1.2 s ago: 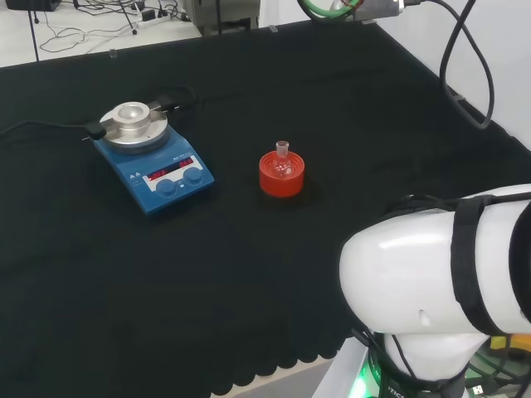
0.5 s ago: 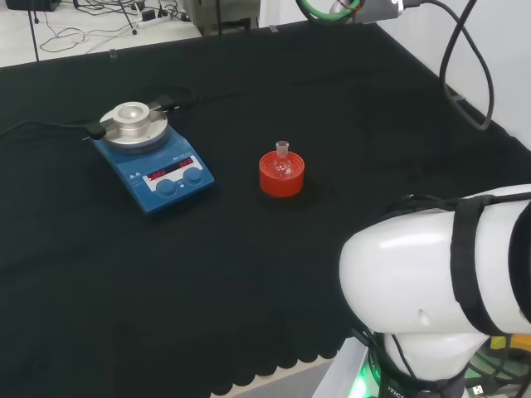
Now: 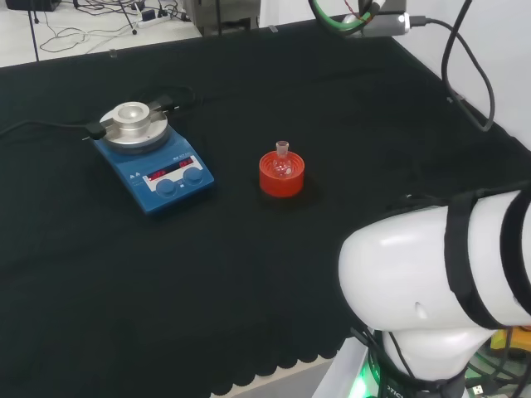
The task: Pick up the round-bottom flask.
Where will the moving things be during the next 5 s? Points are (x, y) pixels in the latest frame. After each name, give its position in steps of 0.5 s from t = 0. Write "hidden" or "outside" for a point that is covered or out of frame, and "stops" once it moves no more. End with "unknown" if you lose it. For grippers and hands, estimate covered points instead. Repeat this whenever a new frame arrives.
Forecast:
robot's hand: outside (307, 3) (302, 50) (297, 92) (288, 106) (288, 135) (288, 141) (287, 142) (285, 147) stops

